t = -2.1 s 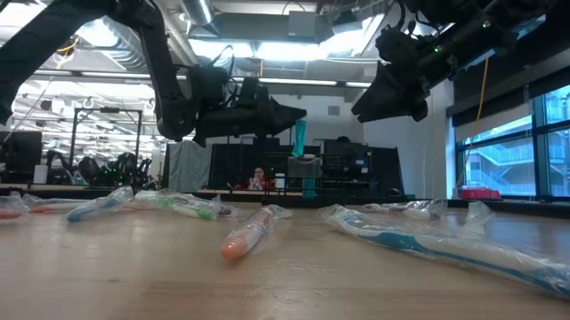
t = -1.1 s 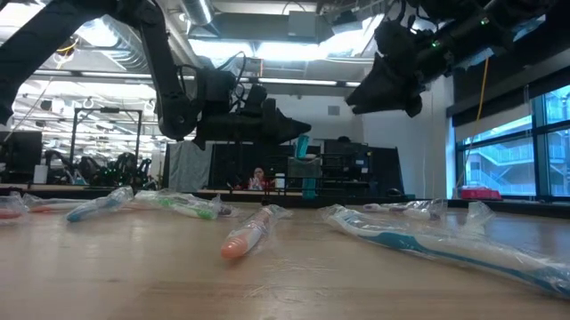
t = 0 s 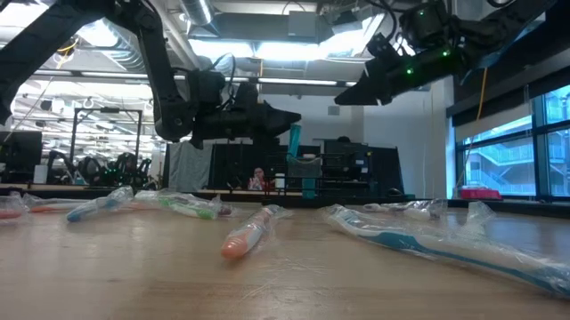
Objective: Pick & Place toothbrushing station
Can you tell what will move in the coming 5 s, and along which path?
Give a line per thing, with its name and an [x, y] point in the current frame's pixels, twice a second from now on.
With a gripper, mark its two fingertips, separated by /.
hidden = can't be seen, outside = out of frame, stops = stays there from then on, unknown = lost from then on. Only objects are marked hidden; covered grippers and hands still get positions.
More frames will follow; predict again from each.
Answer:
robot's left gripper: [301, 120]/[301, 117] [301, 121]/[302, 118] [305, 120]/[307, 117] [308, 119]/[310, 116] [308, 120]/[310, 117] [308, 119]/[310, 116] [307, 119]/[309, 116] [305, 121]/[307, 118] [303, 122]/[306, 118] [303, 129]/[306, 123] [302, 136]/[305, 130]
robot's right gripper: [335, 102]/[338, 103] [318, 110]/[324, 112] [304, 123]/[311, 124] [304, 122]/[312, 124] [300, 122]/[309, 124] [298, 125]/[304, 127] [299, 126]/[303, 127] [296, 130]/[300, 131] [296, 132]/[299, 132] [293, 143]/[296, 143] [293, 143]/[297, 144]

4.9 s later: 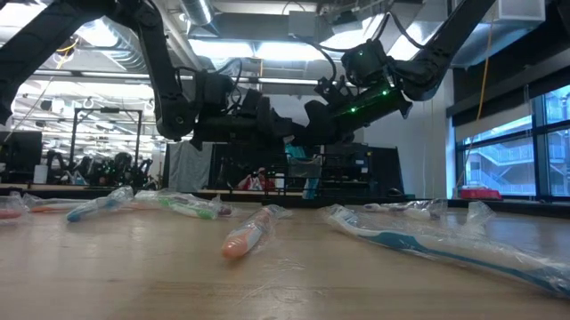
teal toothpaste tube: [296, 152] [296, 153] [295, 153] [294, 153] [294, 152] [294, 152] [295, 156] [294, 160] [295, 164] [293, 170] [293, 174]
robot's left gripper: [303, 135]/[305, 129] [303, 137]/[304, 133] [302, 137]/[303, 134] [302, 136]/[303, 133] [301, 131]/[302, 129] [299, 132]/[299, 132] [306, 135]/[306, 134] [307, 140]/[307, 140] [309, 142]/[308, 142] [307, 147]/[307, 147] [308, 153]/[308, 153]
robot's right gripper: [293, 143]/[297, 144] [293, 143]/[297, 144] [293, 143]/[297, 144] [293, 137]/[302, 139] [298, 124]/[308, 127] [298, 125]/[308, 127] [298, 125]/[308, 127] [310, 117]/[321, 116] stops

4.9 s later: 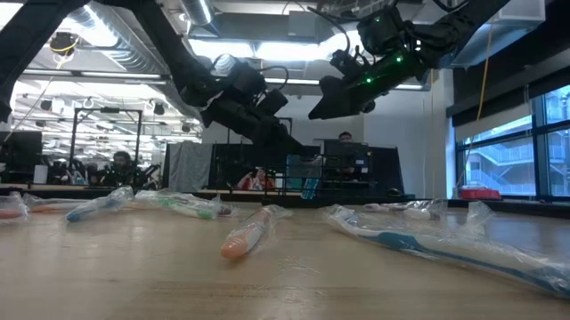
robot's left gripper: [308, 152]/[308, 153] [307, 153]/[308, 153] [309, 148]/[310, 148] [307, 125]/[309, 124] [284, 95]/[284, 93] [271, 98]/[271, 95] [272, 103]/[271, 100] [271, 106]/[270, 102] [270, 109]/[269, 105] [269, 110]/[268, 107] [266, 116]/[266, 112]
robot's right gripper: [310, 117]/[321, 117] [310, 117]/[321, 118] [310, 118]/[321, 118] [311, 119]/[322, 119] [325, 113]/[334, 115] [326, 106]/[329, 108] [330, 110]/[330, 111] [330, 143]/[330, 143] [359, 148]/[360, 148] [392, 170]/[392, 170] [414, 182]/[414, 182]

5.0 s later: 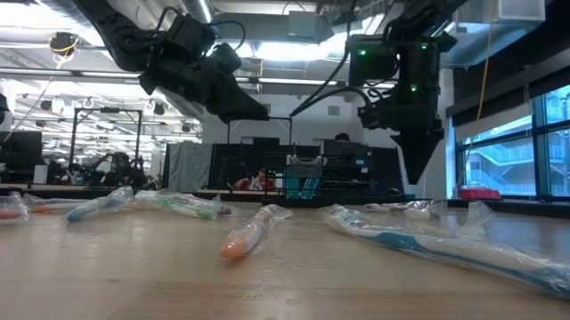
wrapped white and purple toothbrush: [405, 209] [405, 209] [405, 209] [405, 209] [408, 210] [415, 209] [414, 194] [383, 150] [347, 107] [331, 87] [325, 91]
robot's right gripper: [414, 182]/[414, 182] [405, 167]/[406, 167] [385, 177]/[391, 179] [381, 196]/[392, 196] [381, 213]/[391, 212] [385, 211]/[385, 211] [380, 198]/[381, 198] [350, 135]/[351, 135] [321, 86]/[321, 86] [320, 62]/[320, 63] [323, 71]/[324, 71]

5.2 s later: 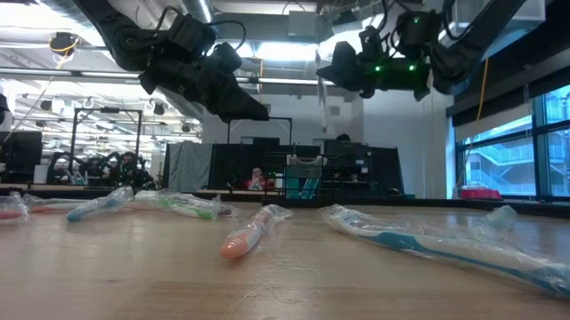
wrapped white and purple toothbrush: [322, 92] [320, 114] [320, 116] [318, 120] [317, 124] [317, 130] [317, 135] [318, 141] [326, 166] stops
robot's right gripper: [318, 75]/[319, 75] [316, 90]/[317, 90] [316, 96]/[317, 96] [315, 100]/[315, 100] [314, 103]/[314, 103] [312, 116]/[313, 116] [311, 117]/[314, 119] [310, 117]/[316, 119] [312, 123]/[318, 125] [313, 107]/[321, 109] [328, 96]/[335, 98]

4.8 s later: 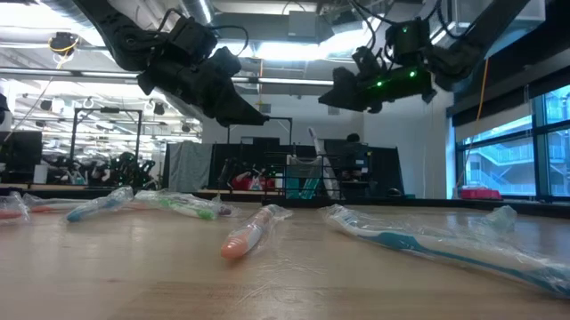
robot's left gripper: [263, 122]/[262, 119] [265, 123]/[261, 117] [263, 133]/[267, 129] [231, 146]/[240, 138] [189, 149]/[204, 146] [135, 155]/[155, 155] [109, 149]/[135, 154] [113, 167]/[140, 175] [104, 185]/[130, 195] [99, 199]/[123, 207] [110, 197]/[121, 200]
robot's right gripper: [320, 101]/[328, 104] [337, 85]/[344, 88] [342, 60]/[349, 64] [344, 52]/[350, 56] [344, 56]/[350, 61] [344, 61]/[350, 65] [344, 61]/[350, 65] [344, 62]/[350, 67] stops

